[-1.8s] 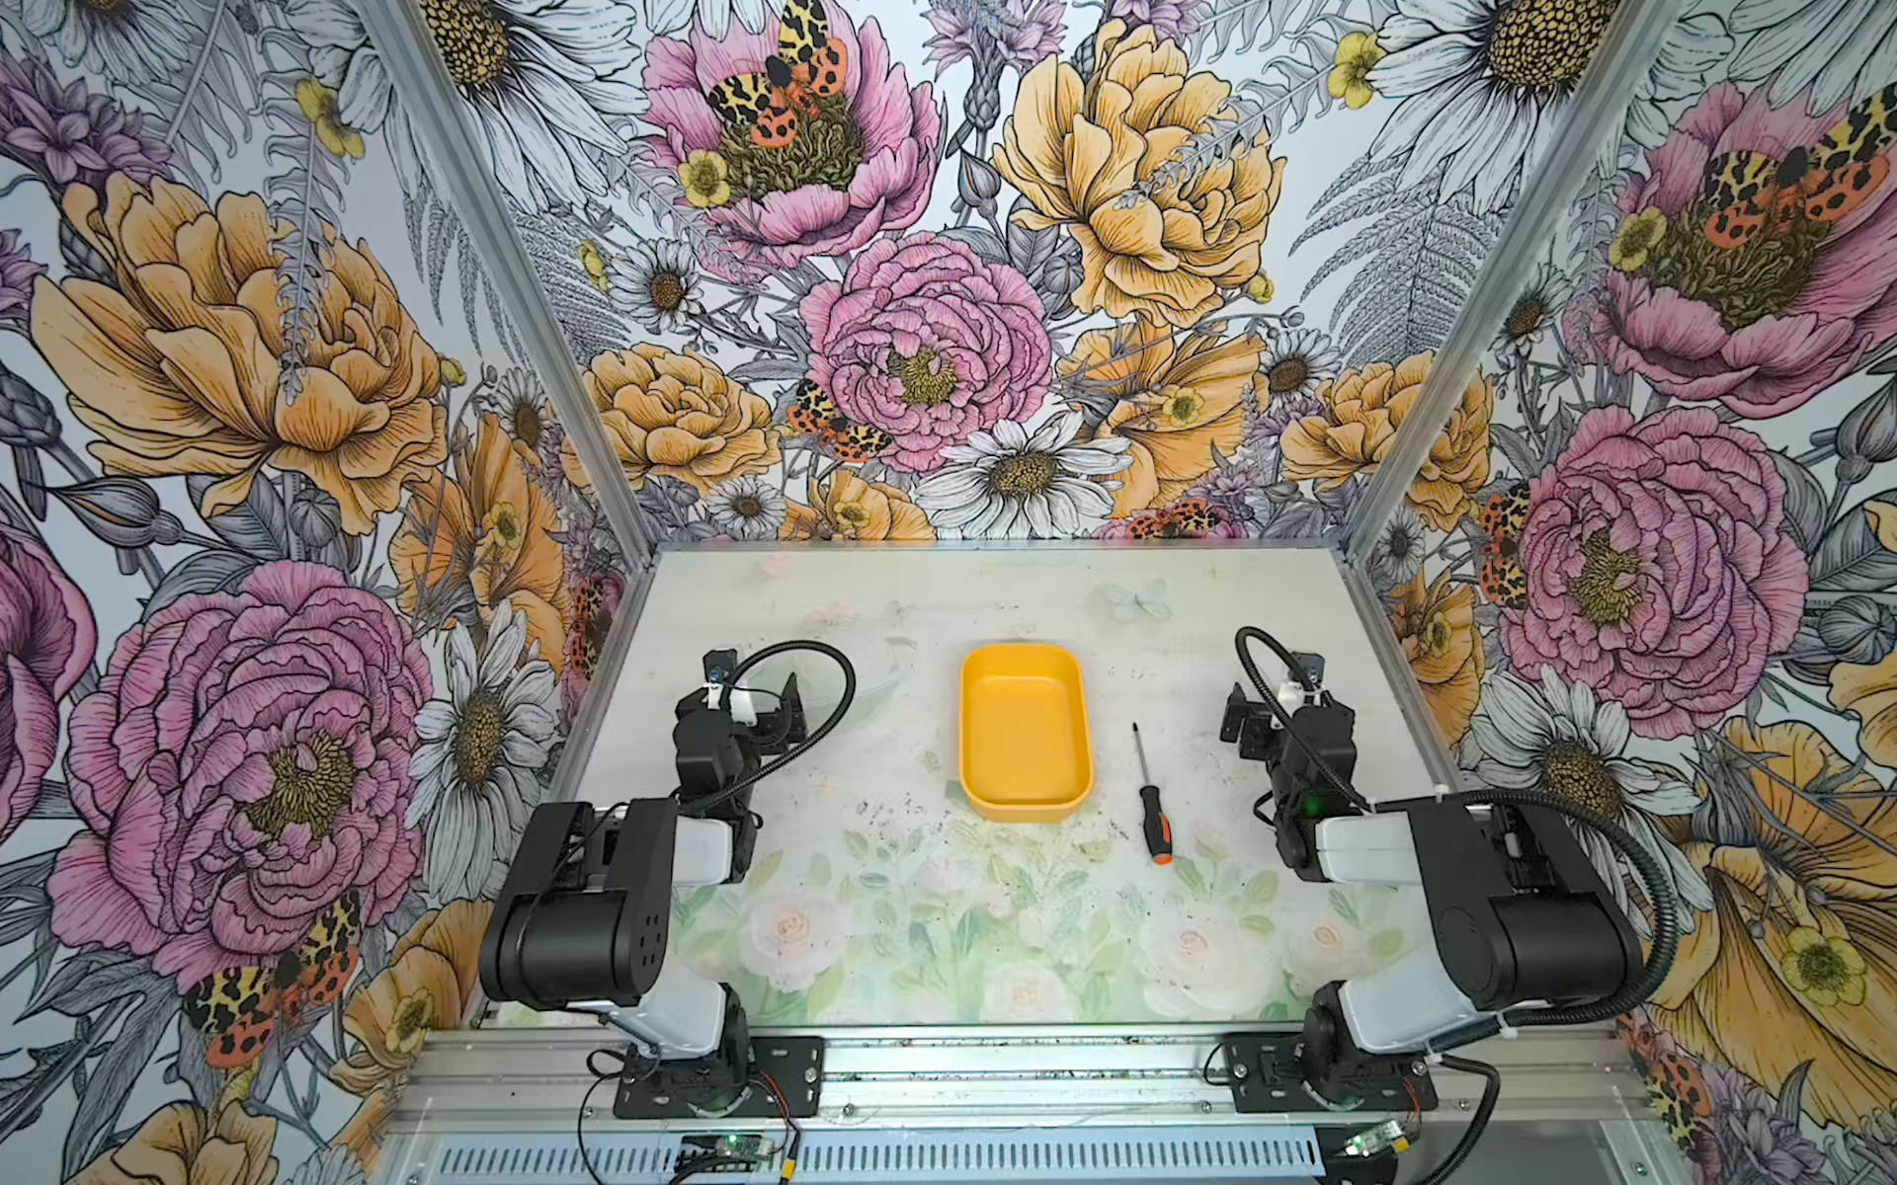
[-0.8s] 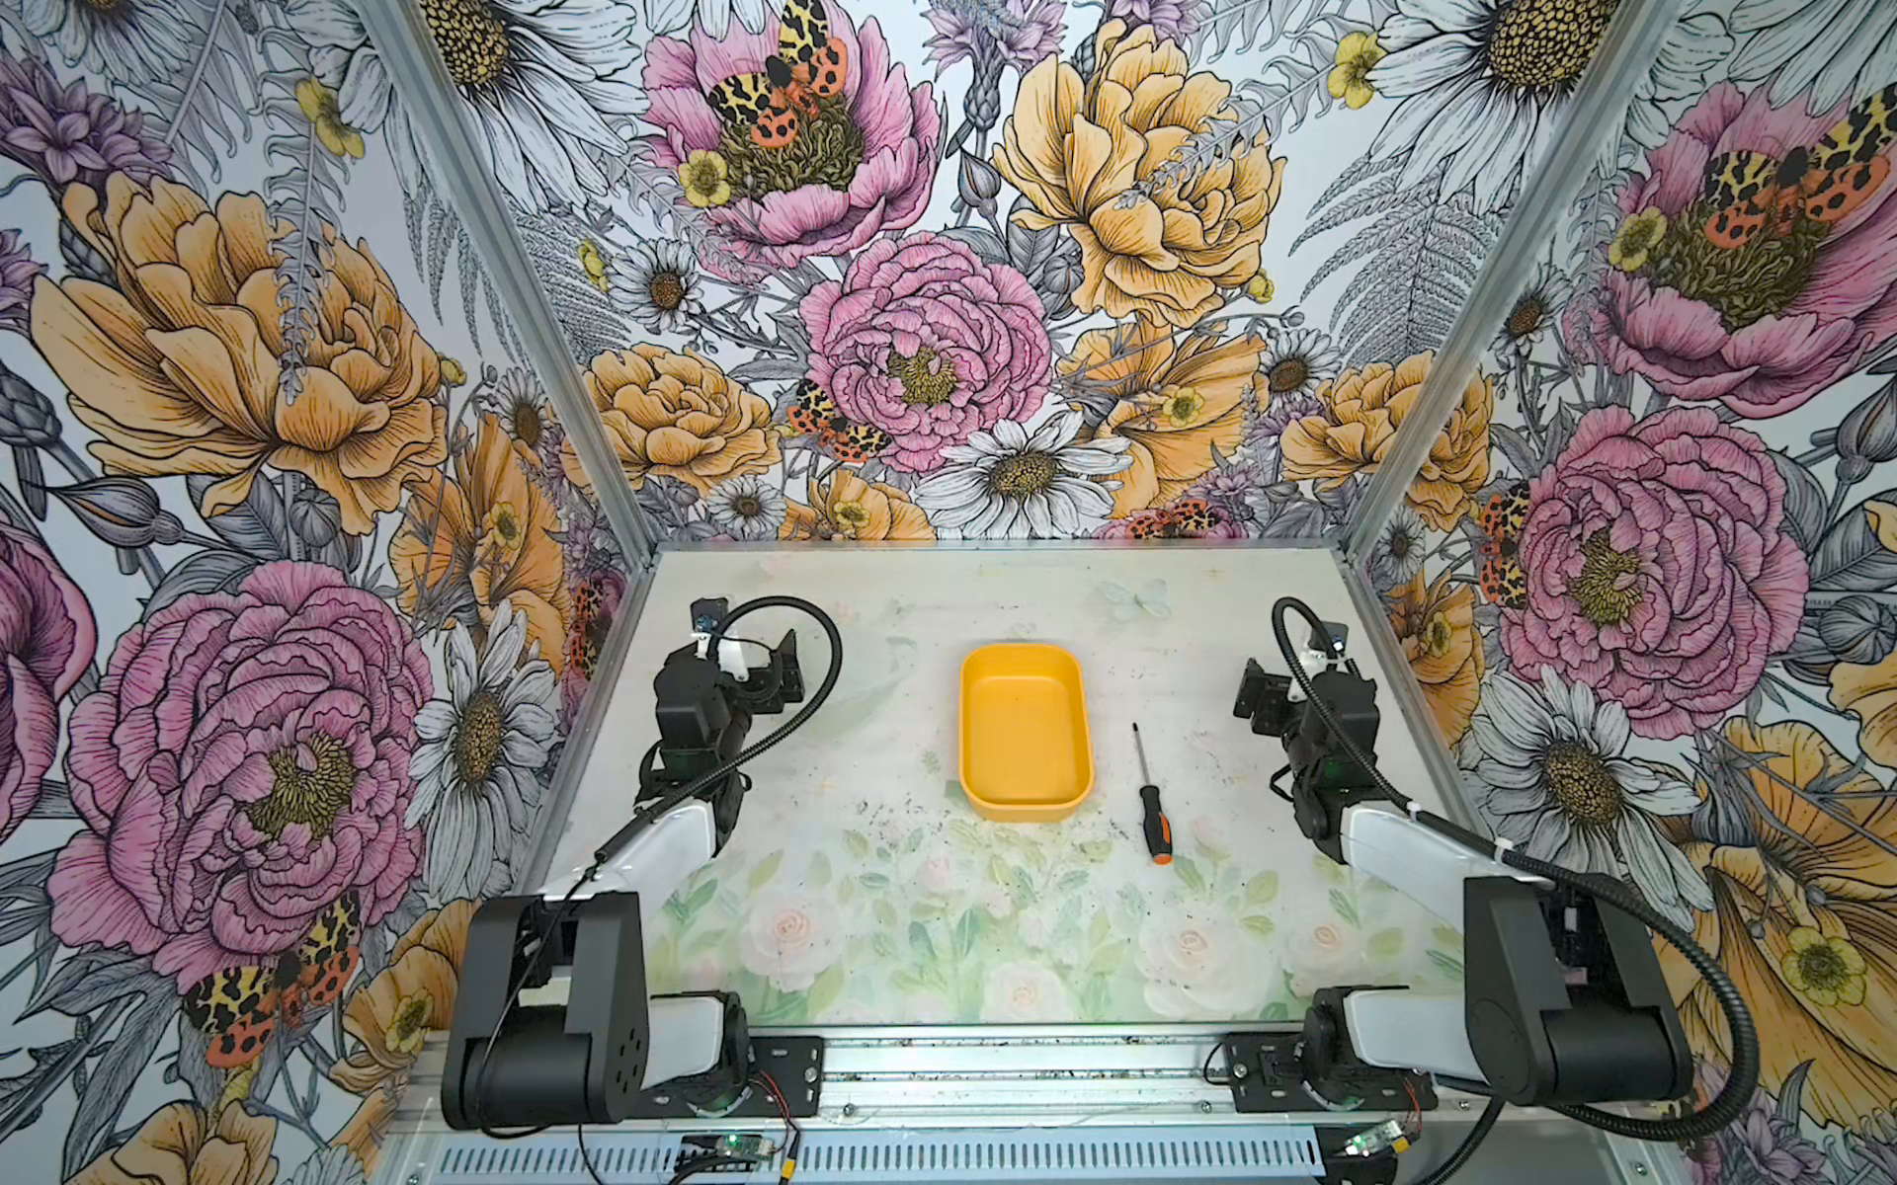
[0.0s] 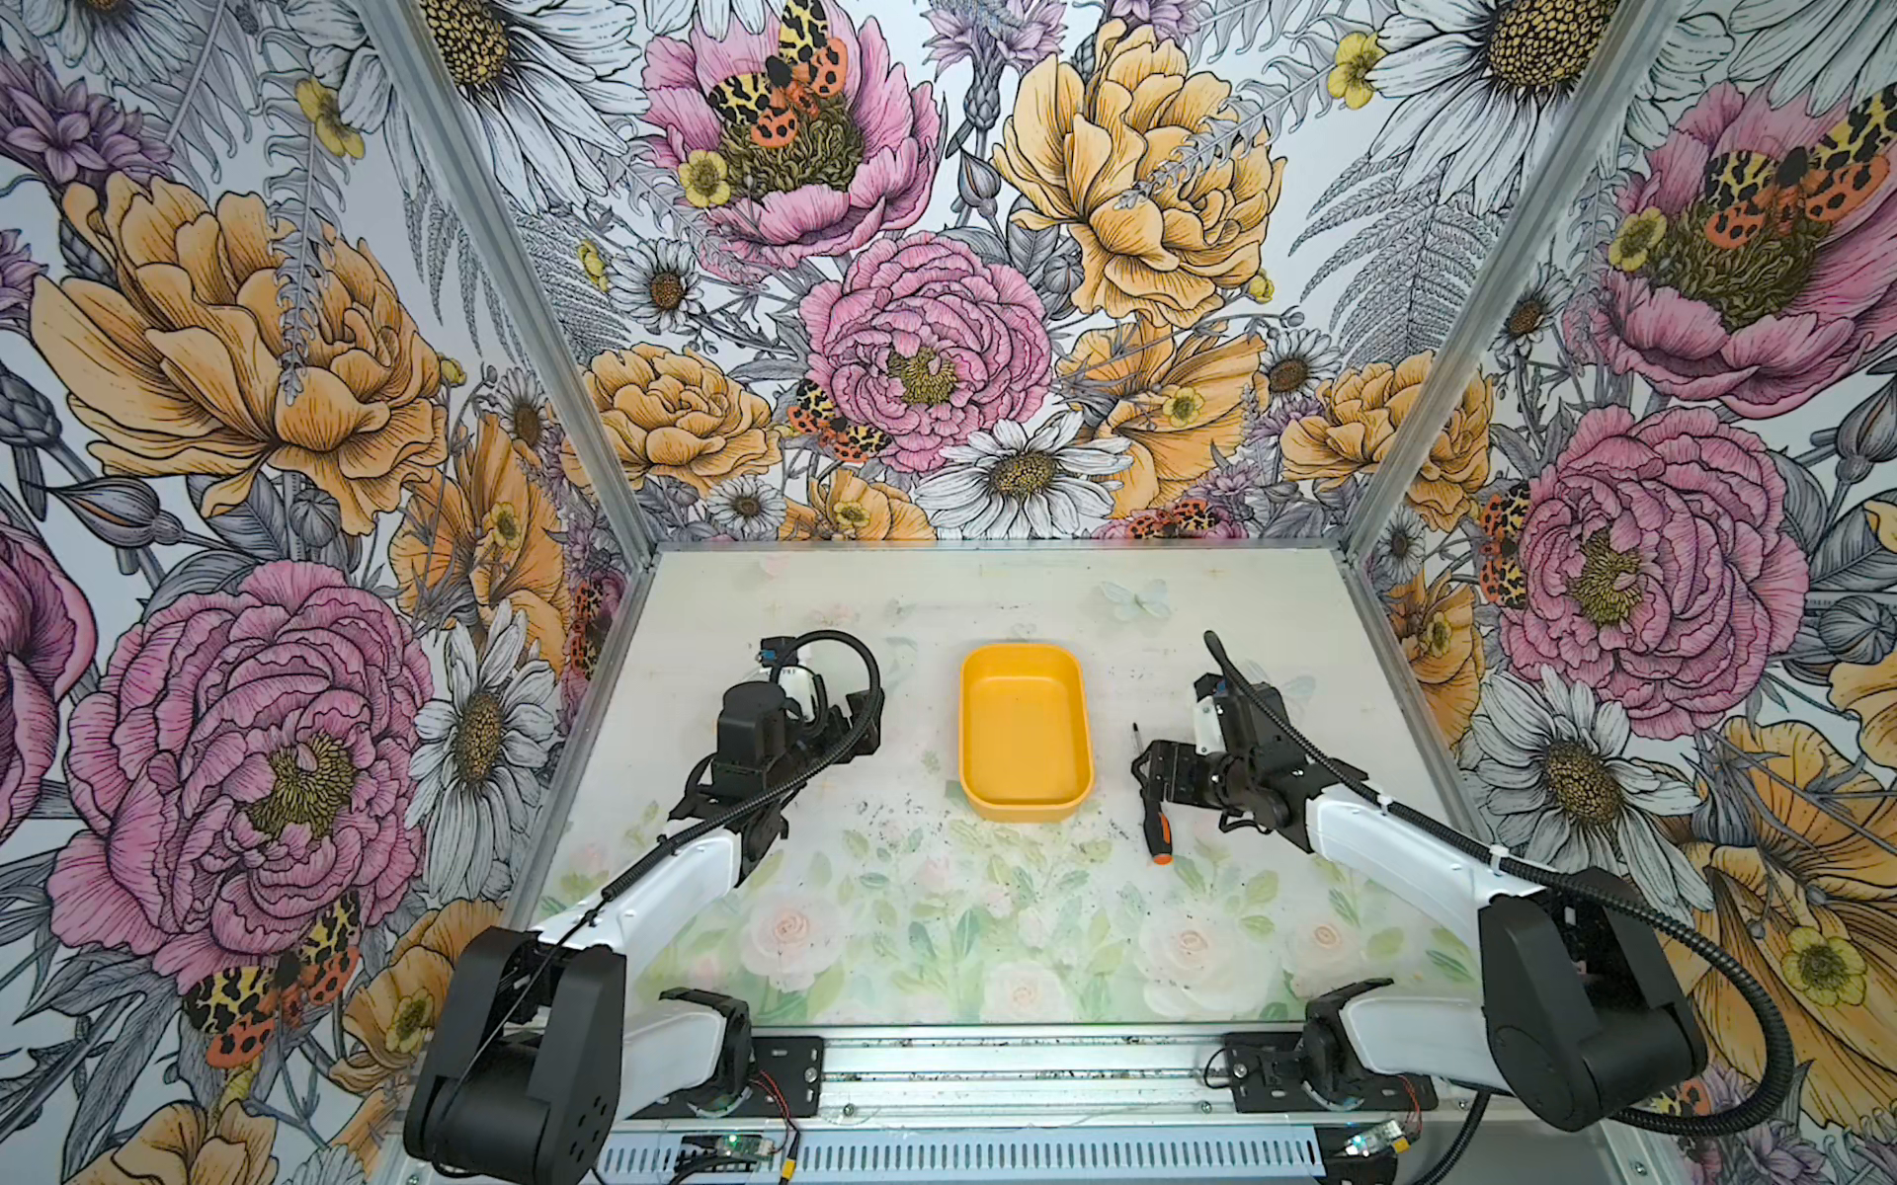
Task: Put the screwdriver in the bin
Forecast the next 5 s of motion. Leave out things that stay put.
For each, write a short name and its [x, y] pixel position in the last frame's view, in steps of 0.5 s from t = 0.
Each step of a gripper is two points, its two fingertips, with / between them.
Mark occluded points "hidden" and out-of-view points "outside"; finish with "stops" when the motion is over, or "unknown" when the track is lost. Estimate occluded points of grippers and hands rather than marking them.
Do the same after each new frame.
screwdriver with black and orange handle: [1150, 800] [1150, 800] [1148, 800] [1147, 747] [1121, 635] [1064, 637] [1037, 701] [1036, 736] stops
right gripper: [1135, 779]/[1162, 747] [1132, 818]/[1170, 797] [1138, 822]/[1167, 811] [1139, 774]/[1163, 769] [1108, 668]/[1133, 665] [1051, 671]/[1077, 668] [1025, 732]/[1052, 729] [1027, 765]/[1051, 762] [1029, 776]/[1052, 773] [1027, 776]/[1052, 773] [1004, 779]/[1065, 773]

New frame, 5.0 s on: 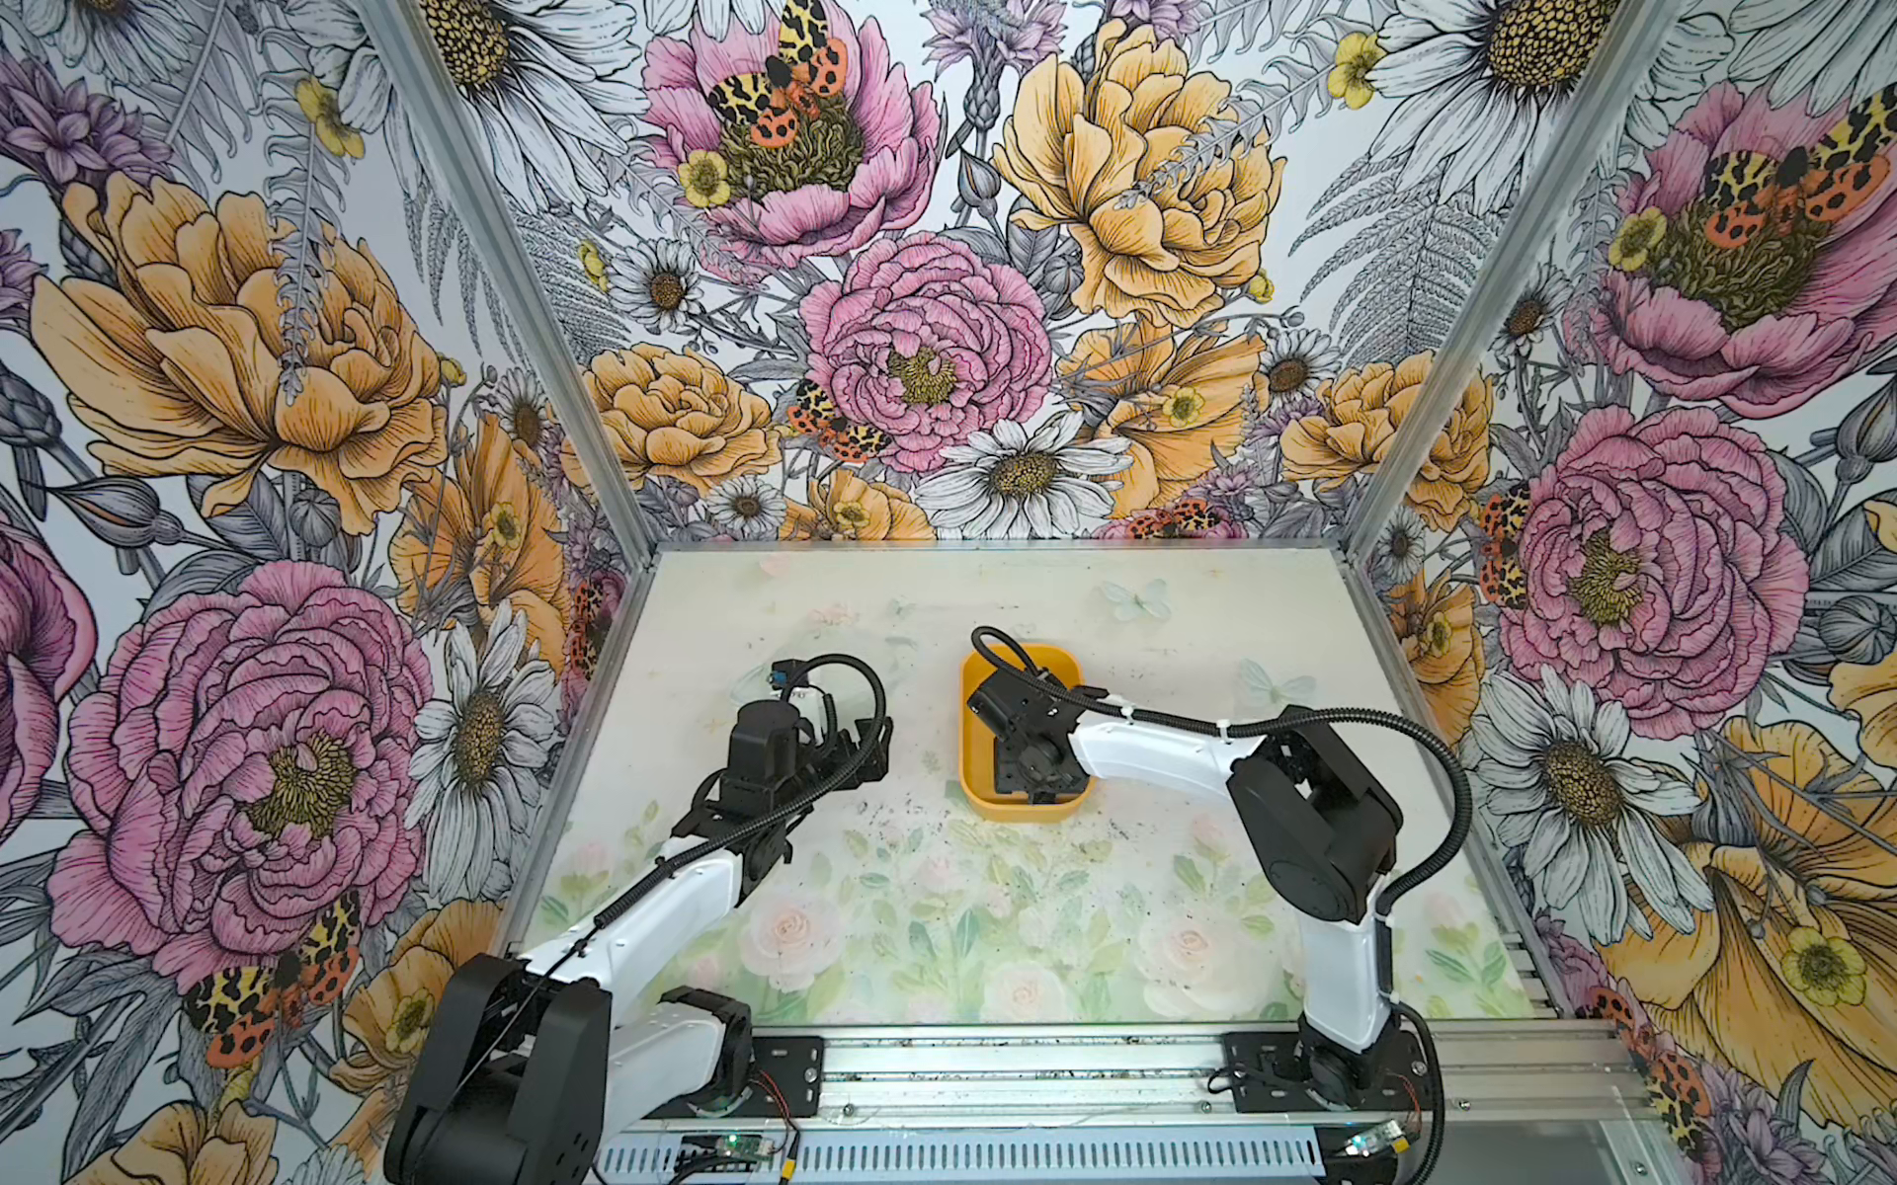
left gripper: [830, 696]/[892, 720] [832, 699]/[890, 727] [809, 689]/[862, 708] [780, 677]/[829, 683] [750, 681]/[808, 680] [734, 685]/[801, 682] stops
right gripper: [1002, 779]/[1067, 773] [1004, 759]/[1077, 751] [1093, 730]/[1162, 722] [1204, 697]/[1266, 691] [1259, 695]/[1316, 687] [1259, 702]/[1318, 693] [1260, 690]/[1316, 684] [1249, 683]/[1312, 677] stops

